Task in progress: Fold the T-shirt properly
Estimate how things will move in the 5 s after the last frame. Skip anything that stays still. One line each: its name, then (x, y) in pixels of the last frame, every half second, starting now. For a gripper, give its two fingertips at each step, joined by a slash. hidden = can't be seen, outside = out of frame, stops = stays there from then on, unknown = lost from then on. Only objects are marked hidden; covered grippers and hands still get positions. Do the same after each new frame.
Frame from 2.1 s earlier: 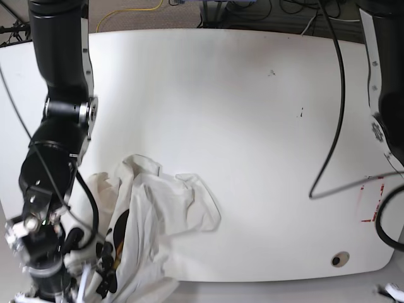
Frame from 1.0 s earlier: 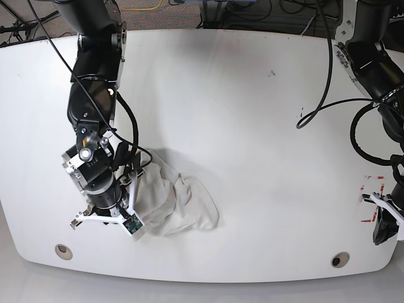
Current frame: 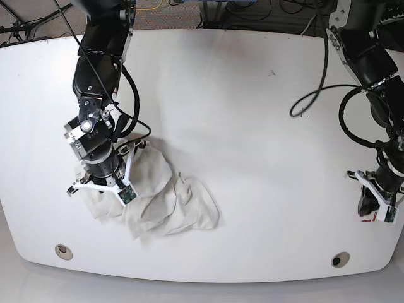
robot's left gripper: (362, 215)/(361, 215) (358, 221)/(356, 221) (320, 222)/(299, 214) (262, 194)/(244, 186) (228, 181)/(211, 174) (215, 184)/(199, 180) (210, 190)/(194, 189) (214, 194)/(198, 194) (206, 190)/(203, 190) (205, 196)/(204, 196) (271, 198)/(270, 198)
robot's right gripper: (117, 188)/(117, 189) (116, 190)/(115, 190) (115, 191)/(114, 191) (116, 185)/(115, 186) (118, 184)/(117, 185) (127, 179)/(126, 180) (130, 176)/(130, 176) (131, 176)/(130, 177) (131, 176)/(130, 177) (137, 178)/(136, 178) (169, 176)/(169, 177)

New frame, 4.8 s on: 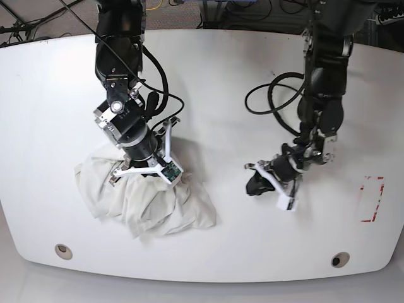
white printed T-shirt: (145, 192) (147, 191) (177, 179) (209, 156) (239, 136) (235, 140) (231, 144) (226, 146) (223, 146) stops
robot's left gripper: (247, 199)/(247, 199) (328, 195)/(327, 195) (402, 185)/(402, 185) outside (388, 177)/(388, 177) (339, 174)/(338, 174) (319, 162)/(299, 162) (297, 170)/(278, 170) (284, 176)/(265, 176) (275, 176)/(260, 177) (269, 172)/(268, 172)
robot's right gripper: (160, 176)/(159, 177) (197, 184)/(197, 185) (270, 164)/(269, 165) (324, 100)/(324, 101) (280, 143)/(279, 144) (218, 174)/(217, 175) (170, 186)/(169, 186) (168, 185)/(167, 186) (168, 185)/(167, 186) (168, 185)/(168, 186) (168, 181)/(167, 181)

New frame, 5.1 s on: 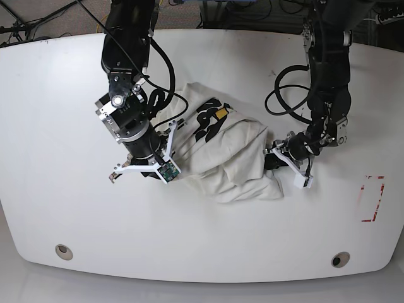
white printed T-shirt: (220, 145) (218, 150) (223, 162) (233, 190) (247, 223) (249, 231) (236, 210) (225, 181) (237, 163) (243, 149) (244, 135)
robot's left gripper: (270, 172)/(269, 172) (285, 185)/(284, 185) (308, 202)/(307, 202) (331, 235)/(329, 234) (380, 274)/(378, 273) (389, 274)/(387, 274) (384, 232)/(382, 232) (356, 176)/(355, 176) (351, 124)/(349, 123) (363, 94)/(361, 94) (369, 81)/(368, 80)
robot's right gripper: (168, 181)/(167, 181) (148, 178)/(147, 179) (135, 201)/(134, 202) (125, 246)/(124, 247) (99, 289)/(98, 289) (84, 292)/(83, 292) (75, 231)/(74, 231) (93, 182)/(92, 182) (101, 147)/(100, 147) (105, 121)/(104, 121) (108, 107)/(108, 107)

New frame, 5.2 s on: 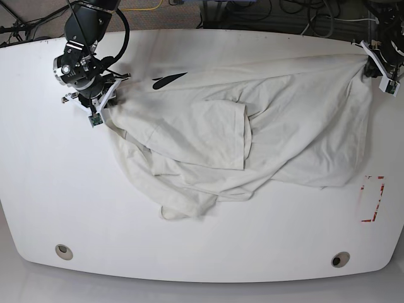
white printed T-shirt: (245, 129) (245, 129) (245, 129) (245, 129) (245, 129) (245, 129) (244, 129) (241, 127) (236, 141) (230, 170) (230, 217)
robot's left gripper: (369, 81)/(368, 80) (369, 81)/(368, 80) (369, 81)/(368, 80) (369, 81)/(368, 80) (369, 81)/(368, 81) (369, 81)/(368, 81) (370, 88)/(369, 87) (372, 87)/(370, 86) (384, 122)/(383, 121) outside outside
robot's right gripper: (112, 107)/(106, 109) (128, 110)/(104, 117) (134, 150)/(109, 155) (138, 171)/(116, 176) (151, 165)/(133, 169) (140, 167)/(135, 167) (129, 168)/(128, 169) (112, 173)/(111, 173) (91, 196)/(90, 197) (67, 235)/(66, 235) (60, 290)/(59, 290)

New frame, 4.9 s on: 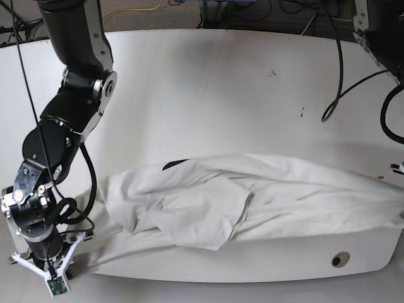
white printed T-shirt: (230, 205) (230, 257) (230, 271) (227, 259) (227, 241) (227, 222) (237, 174) (245, 137) (246, 125) stops
robot's left gripper: outside outside outside outside outside outside (397, 187)/(395, 187) (399, 128)/(398, 128) (395, 104)/(394, 103) (394, 108)/(375, 97) (399, 153)/(373, 143)
robot's right gripper: (64, 278)/(63, 278) outside outside outside outside (49, 288)/(48, 288) (78, 213)/(77, 213) (85, 164)/(83, 164) (94, 139)/(93, 139) (96, 134)/(95, 135) (99, 136)/(98, 136)

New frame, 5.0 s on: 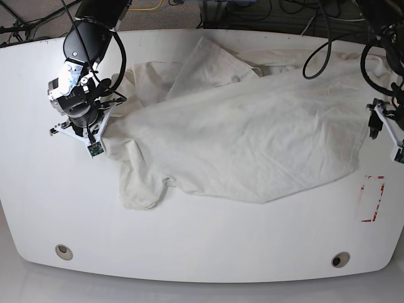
white printed T-shirt: (245, 123) (245, 123) (245, 123) (245, 123) (245, 123) (246, 124) (251, 134) (258, 159) (271, 218) (278, 293) (252, 290)
robot's left gripper: (399, 153)/(373, 143) (391, 167)/(367, 162) (375, 167)/(354, 164) (361, 166)/(341, 164) (349, 174)/(332, 173) (333, 174)/(332, 174) (354, 193)/(353, 193) (378, 219)/(377, 218) outside outside outside
robot's right gripper: (99, 136)/(98, 136) (103, 140)/(102, 140) (104, 142)/(103, 143) (105, 142)/(104, 143) (105, 143)/(104, 143) (104, 145)/(103, 145) (100, 167)/(99, 168) (97, 204)/(96, 204) (85, 276)/(84, 276) outside (53, 286)/(52, 287)

